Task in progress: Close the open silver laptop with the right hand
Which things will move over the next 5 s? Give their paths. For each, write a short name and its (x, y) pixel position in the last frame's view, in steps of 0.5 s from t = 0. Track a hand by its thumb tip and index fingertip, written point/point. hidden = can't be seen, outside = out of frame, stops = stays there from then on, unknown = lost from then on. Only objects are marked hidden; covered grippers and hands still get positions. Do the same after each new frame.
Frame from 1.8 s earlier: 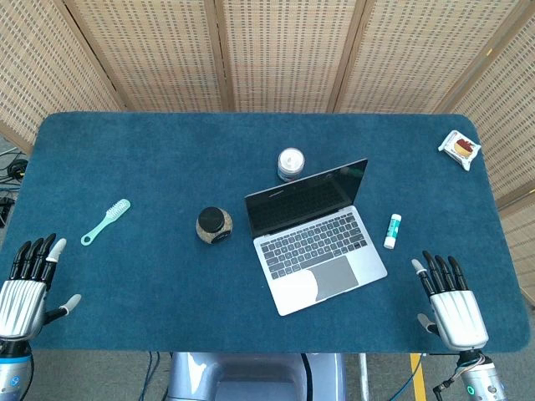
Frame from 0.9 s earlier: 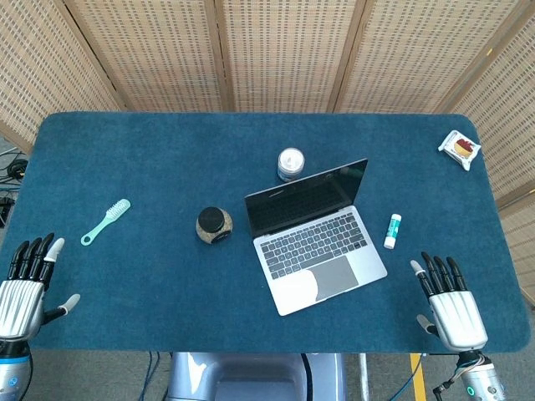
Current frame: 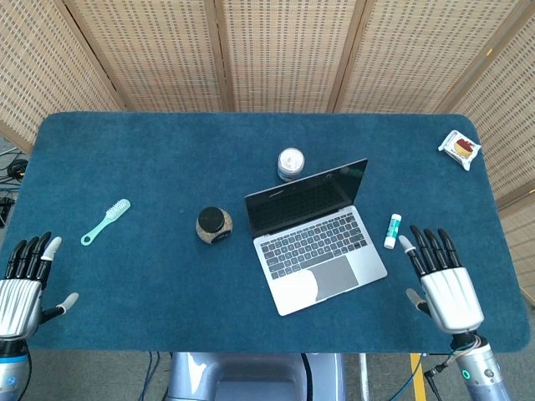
silver laptop: (313, 236) (313, 236) (313, 236) (313, 236) (313, 236) (313, 236) (314, 237) (315, 240) (316, 244) (318, 250) (319, 255)
left robot hand: (77, 294)/(59, 238) (76, 294)/(58, 237) (76, 293)/(57, 236) (77, 292)/(59, 235) (79, 292)/(62, 235) (79, 292)/(62, 235) (79, 292)/(63, 234) (80, 293)/(65, 235) (82, 294)/(67, 237) (84, 295)/(70, 238) (87, 296)/(74, 239)
right robot hand: (408, 290)/(400, 236) (370, 251)/(353, 208) (346, 218)/(323, 185) (339, 197)/(319, 171) (325, 195)/(305, 172) (317, 194)/(297, 173) (317, 193)/(298, 174) (319, 195)/(301, 178) (328, 199)/(313, 183) (340, 205)/(326, 189) (350, 211)/(337, 195)

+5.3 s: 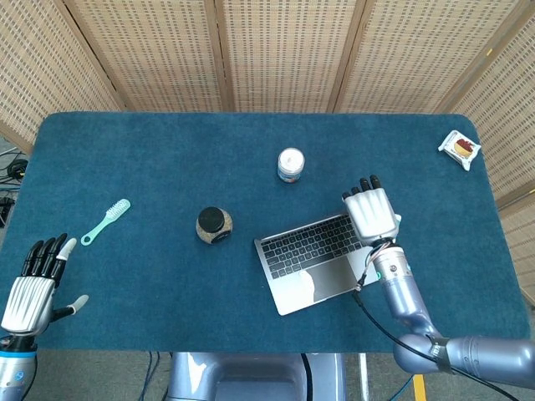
left robot hand: (88, 297)/(75, 240) (89, 297)/(77, 241) (90, 298)/(79, 242) (92, 300)/(82, 243) (95, 302)/(87, 245) (97, 304)/(90, 247) (96, 304)/(89, 247) (95, 303)/(87, 246) (94, 302)/(85, 246) (93, 302)/(83, 245) (88, 300)/(76, 243)
right robot hand: (356, 216)/(344, 199) (368, 221)/(358, 204) (378, 229)/(369, 210) (374, 245)/(364, 228) (375, 255)/(367, 239) (370, 264)/(363, 249) (364, 272)/(358, 258) (360, 279)/(354, 266) (358, 284)/(352, 270) (363, 282)/(356, 267) (381, 270)/(376, 246)

